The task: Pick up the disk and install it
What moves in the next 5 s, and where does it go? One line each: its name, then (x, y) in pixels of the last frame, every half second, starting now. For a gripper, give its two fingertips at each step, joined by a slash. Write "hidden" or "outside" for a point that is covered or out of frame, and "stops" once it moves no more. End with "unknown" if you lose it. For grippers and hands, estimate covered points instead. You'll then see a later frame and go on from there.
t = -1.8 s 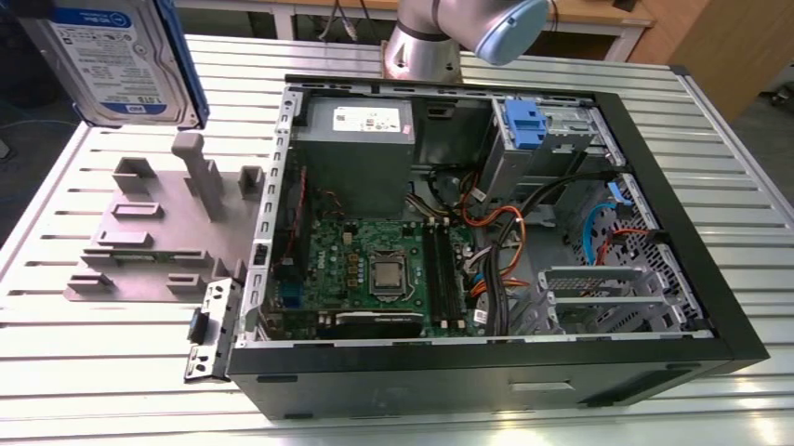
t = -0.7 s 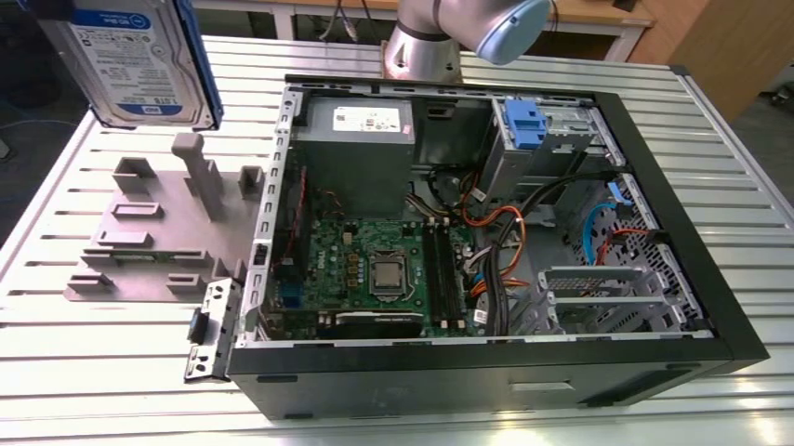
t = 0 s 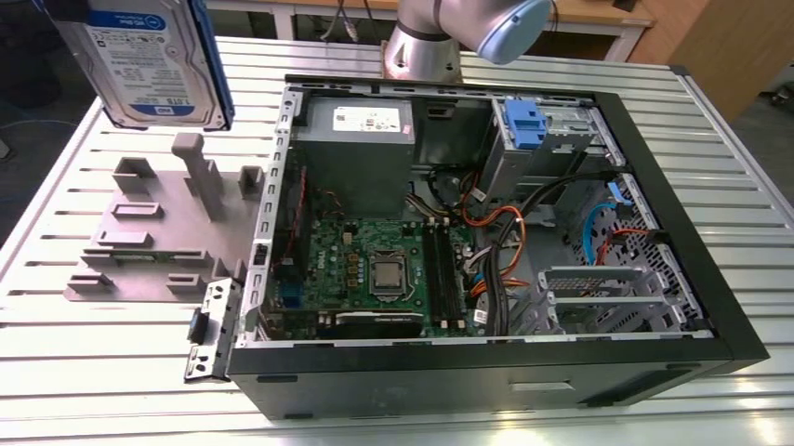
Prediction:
hard disk in blue caddy: (144, 51) (145, 52) (146, 52) (149, 52) (150, 52) (151, 52) (153, 52) (155, 52) (157, 52) stops
gripper: (92, 0)/(78, 19) (93, 0)/(80, 19) (94, 0)/(81, 19) (97, 1)/(83, 19) (98, 1)/(85, 19) (99, 1)/(86, 20) (101, 1)/(88, 20) (102, 1)/(89, 20) (105, 1)/(92, 20) (108, 1)/(96, 20) (111, 2)/(99, 20)

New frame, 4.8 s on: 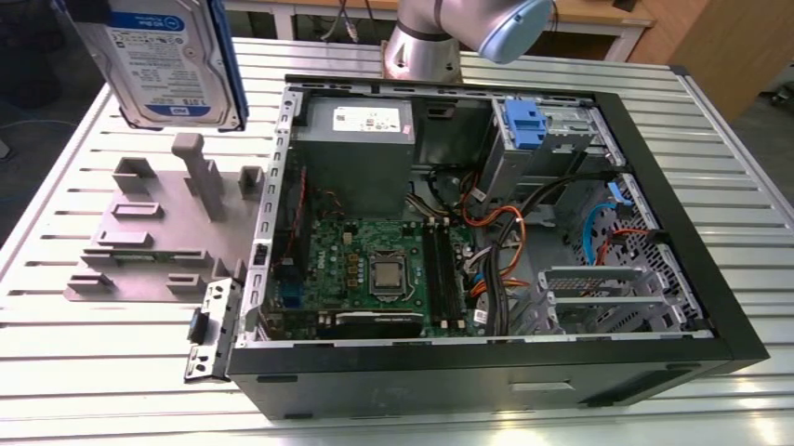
hard disk in blue caddy: (161, 52) (165, 52) (169, 53) (172, 53) (176, 53) (181, 53) (186, 53) (192, 53) (198, 53) (203, 53) (208, 53)
gripper: (110, 2)/(98, 20) (113, 2)/(101, 20) (115, 2)/(104, 21) (121, 2)/(109, 21) (127, 3)/(116, 21) (132, 3)/(121, 22) (138, 3)/(127, 22) (143, 4)/(133, 22) (151, 4)/(140, 23) (157, 4)/(146, 23) (162, 5)/(152, 23)

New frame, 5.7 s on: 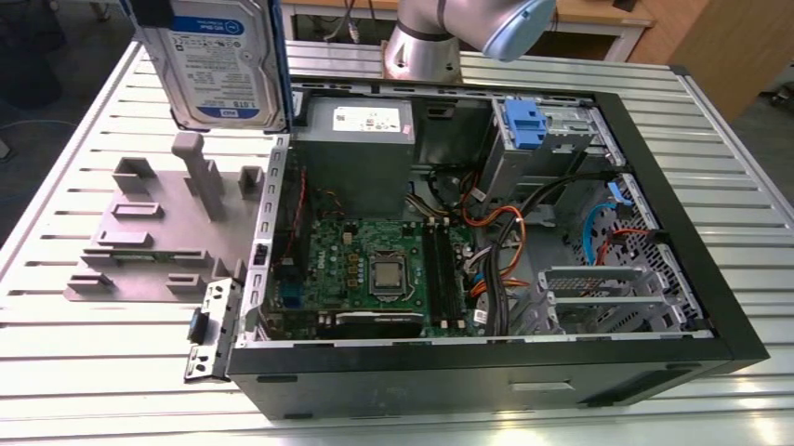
hard disk in blue caddy: (215, 55) (220, 55) (226, 55) (231, 55) (236, 55) (241, 55) (247, 55) (253, 56) (259, 56) (264, 56) (268, 56)
gripper: (171, 5)/(161, 24) (176, 6)/(167, 24) (183, 6)/(174, 25) (189, 7)/(180, 25) (194, 7)/(186, 25) (199, 7)/(191, 26) (204, 8)/(197, 26) (210, 8)/(203, 26) (216, 8)/(209, 27) (222, 9)/(214, 27) (227, 9)/(220, 27)

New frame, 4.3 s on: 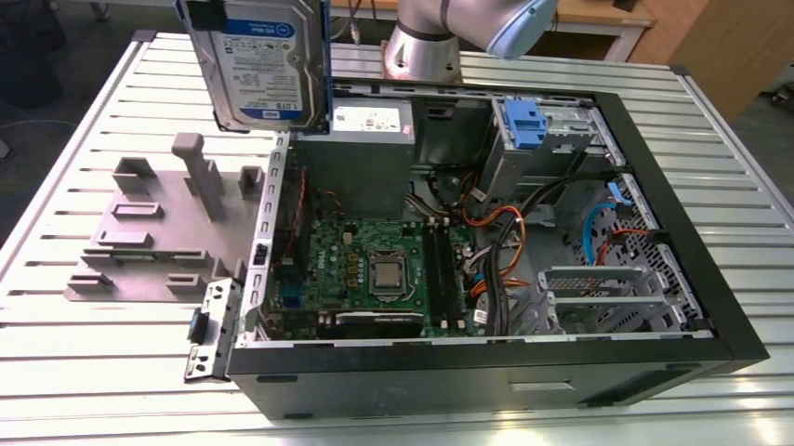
hard disk in blue caddy: (262, 56) (266, 56) (271, 56) (276, 56) (280, 56) (285, 56) (289, 57) (294, 57) (299, 57) (303, 57) (308, 57)
gripper: (220, 9)/(212, 27) (225, 9)/(218, 27) (230, 9)/(223, 28) (235, 10)/(229, 28) (240, 10)/(234, 28) (246, 10)/(240, 29) (251, 11)/(245, 29) (255, 11)/(250, 29) (260, 11)/(255, 30) (265, 12)/(260, 30) (270, 12)/(265, 30)

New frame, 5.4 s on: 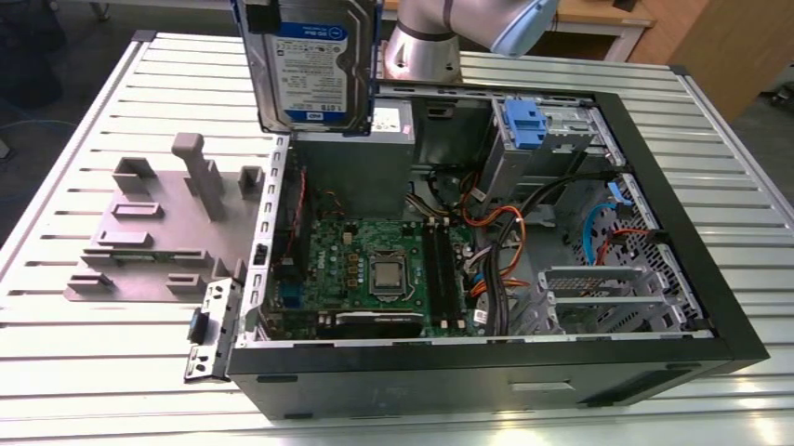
hard disk in blue caddy: (311, 57) (313, 58) (315, 58) (319, 58) (323, 58) (327, 58) (330, 59) (331, 62) (334, 64) (338, 67) (341, 69)
gripper: (272, 12)/(268, 30) (273, 12)/(268, 30) (276, 12)/(271, 31) (279, 12)/(275, 31) (284, 13)/(280, 31) (289, 13)/(286, 31) (292, 14)/(288, 32) (292, 17)/(288, 35) (293, 20)/(289, 39) (295, 22)/(291, 41) (298, 26)/(295, 45)

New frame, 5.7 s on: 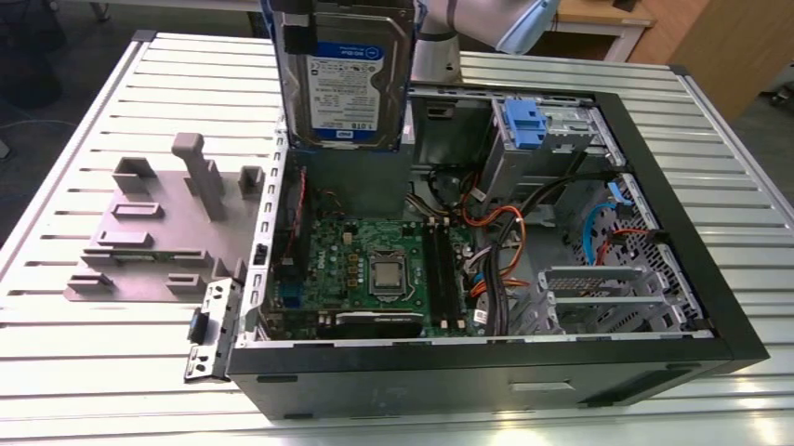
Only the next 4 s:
hard disk in blue caddy: (346, 73) (359, 74) (371, 75) (381, 76) (389, 76) (397, 77) (404, 78) (414, 79) (423, 79)
gripper: (307, 31)/(304, 50) (320, 33)/(317, 53) (332, 35)/(331, 54) (345, 37)/(344, 56) (355, 39)/(354, 58) (357, 39)/(357, 58) (362, 39)/(362, 58) (376, 40)/(376, 59) (386, 41)/(386, 60)

